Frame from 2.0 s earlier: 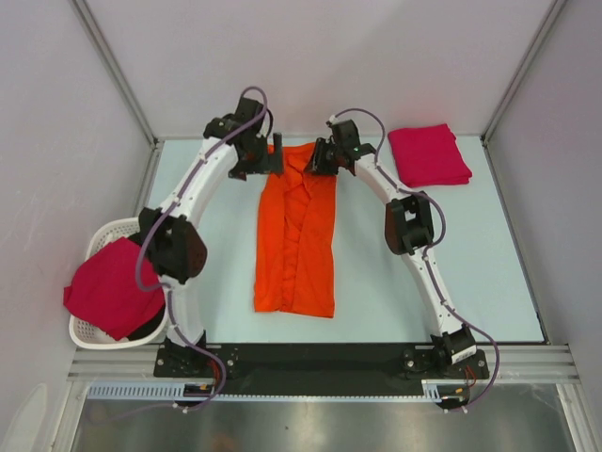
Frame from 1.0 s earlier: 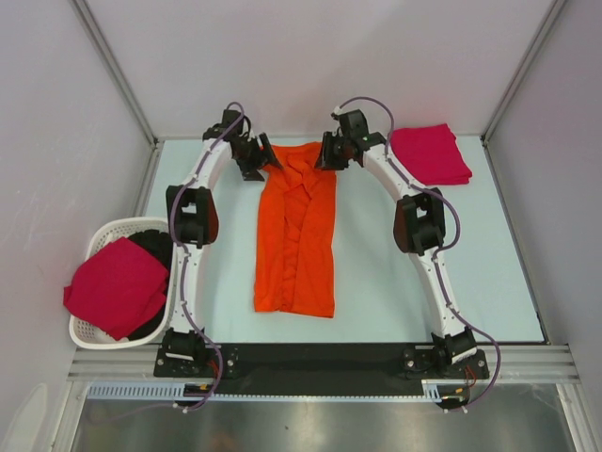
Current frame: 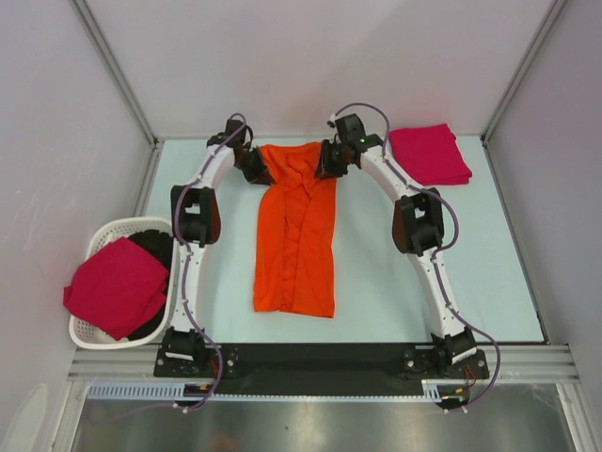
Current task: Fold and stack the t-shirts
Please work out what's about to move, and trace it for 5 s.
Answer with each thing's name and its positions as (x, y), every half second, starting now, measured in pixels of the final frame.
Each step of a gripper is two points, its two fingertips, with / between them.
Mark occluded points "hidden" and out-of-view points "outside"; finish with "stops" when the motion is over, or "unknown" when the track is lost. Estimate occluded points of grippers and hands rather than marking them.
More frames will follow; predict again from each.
robot's left gripper: (274, 184)/(274, 184) (262, 183)/(262, 183) (248, 180)/(268, 165) (241, 144)/(263, 129) (247, 164)/(270, 152) (252, 168)/(275, 156) (252, 160)/(276, 148) (253, 163)/(276, 151) (252, 163)/(276, 151) (257, 172)/(280, 159) (245, 188)/(272, 179)
robot's right gripper: (315, 178)/(320, 178) (316, 179)/(319, 180) (314, 179)/(318, 180) (293, 166)/(303, 171) (282, 174)/(291, 180) (282, 174)/(286, 177) (286, 176)/(286, 176) (298, 166)/(298, 166) (300, 184)/(301, 184) (296, 160)/(314, 168) (309, 187)/(324, 192)

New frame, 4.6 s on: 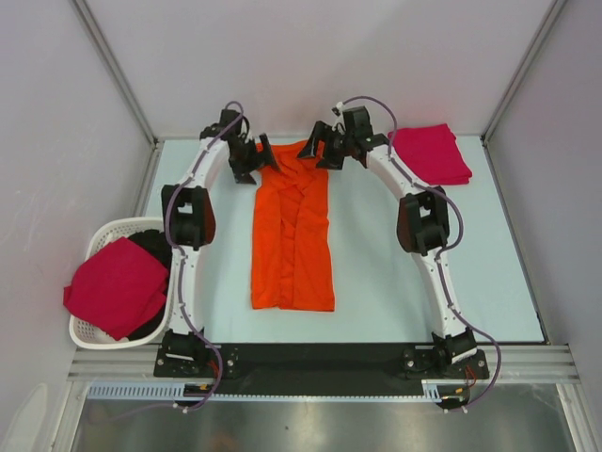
robot's left gripper: (257, 183)/(280, 171) (245, 187)/(272, 180) (249, 257)/(279, 259) (233, 247)/(265, 247) (234, 237)/(266, 236) (231, 234)/(262, 233) (223, 229)/(254, 226) (222, 228)/(253, 226) (223, 228)/(254, 226) (224, 225)/(255, 223) (230, 227)/(260, 224)
robot's right gripper: (298, 159)/(315, 167) (314, 191)/(326, 195) (326, 230)/(327, 230) (308, 266)/(314, 270) (285, 280)/(294, 286) (269, 297)/(278, 301) (269, 299)/(269, 299) (274, 290)/(274, 290) (297, 297)/(297, 297) (284, 266)/(310, 271) (276, 206)/(296, 215)

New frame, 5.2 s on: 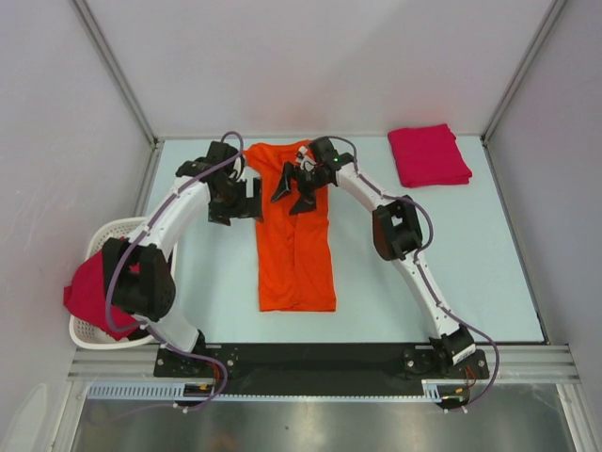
robot's left gripper: (231, 223)/(262, 220) (233, 216)/(263, 214) (233, 217)/(263, 214) (233, 218)/(264, 215) (243, 236)/(273, 236) (247, 221)/(273, 221) (265, 262)/(265, 262) (271, 278)/(271, 278) (270, 287)/(270, 287) (267, 298)/(271, 298) (253, 231)/(286, 233)
robot's right gripper: (273, 202)/(290, 213) (283, 187)/(294, 197) (270, 199)/(275, 204) (277, 202)/(277, 202) (284, 188)/(284, 188) (287, 199)/(295, 205) (308, 195)/(312, 197) (314, 214)/(317, 216) (323, 203)/(327, 204) (323, 211)/(327, 213) (318, 207)/(338, 216)

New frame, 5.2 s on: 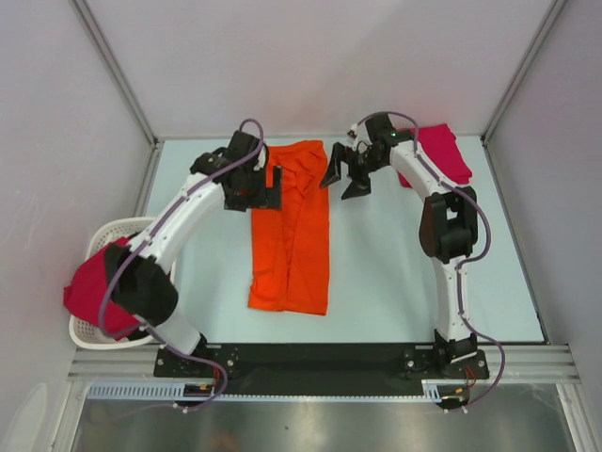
orange t-shirt: (289, 227) (289, 227) (289, 227) (289, 227) (289, 227) (289, 228) (288, 232) (288, 236) (288, 241) stops
robot's left gripper: (247, 209)/(279, 209) (256, 158)/(283, 149) (250, 209)/(271, 194) (246, 214)/(266, 198) (240, 257)/(262, 241) (251, 285)/(270, 271) (265, 286)/(265, 286) (264, 298)/(264, 298) (260, 308)/(260, 308) (234, 320)/(264, 311) (228, 224)/(258, 216)
robot's right gripper: (321, 188)/(341, 198) (326, 156)/(344, 169) (330, 185)/(342, 201) (327, 191)/(338, 204) (329, 229)/(342, 243) (322, 254)/(336, 265) (323, 265)/(323, 265) (324, 270)/(324, 270) (326, 282)/(326, 282) (321, 281)/(337, 289) (349, 194)/(368, 202)

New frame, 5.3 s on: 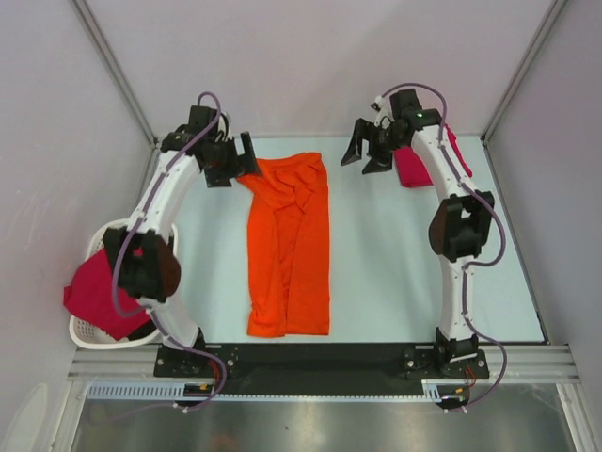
robot's left gripper: (232, 185)/(260, 175) (235, 171)/(258, 158) (237, 183)/(257, 167) (244, 182)/(259, 168) (260, 175)/(260, 174) (265, 174)/(269, 170) (259, 179)/(270, 167) (249, 179)/(261, 170) (275, 179)/(275, 179) (283, 202)/(283, 202) (288, 191)/(288, 191)
robot's right gripper: (342, 165)/(362, 173) (336, 164)/(355, 171) (318, 165)/(334, 173) (312, 168)/(321, 174) (310, 178)/(310, 178) (317, 178)/(317, 178) (323, 177)/(323, 177) (327, 171)/(327, 171) stops

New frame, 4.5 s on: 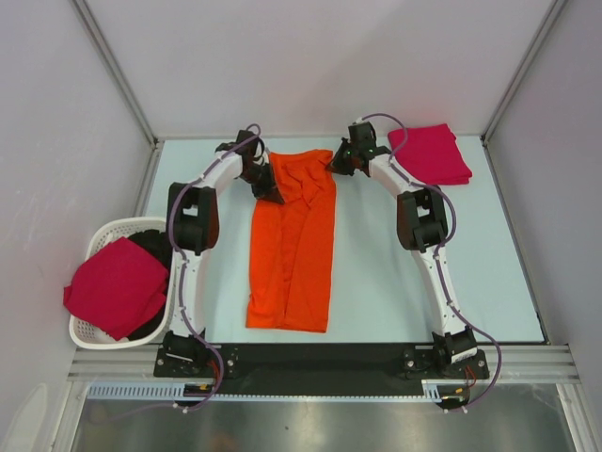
robot's left gripper: (283, 202)/(283, 202) (288, 191)/(288, 191) (294, 198)/(294, 198) (296, 200)/(296, 200) (286, 184)/(300, 174) (267, 172)/(283, 161) (249, 167)/(266, 156) (251, 181)/(266, 169) (250, 180)/(266, 167) (251, 183)/(268, 169) (251, 185)/(268, 171)
robot's right gripper: (327, 170)/(327, 170) (328, 172)/(328, 172) (330, 172)/(330, 172) (330, 172)/(332, 173) (324, 133)/(344, 143) (298, 128)/(311, 141) (284, 164)/(289, 169) (309, 174)/(313, 178) (290, 176)/(296, 181) (292, 188)/(297, 193) (297, 191)/(303, 196)

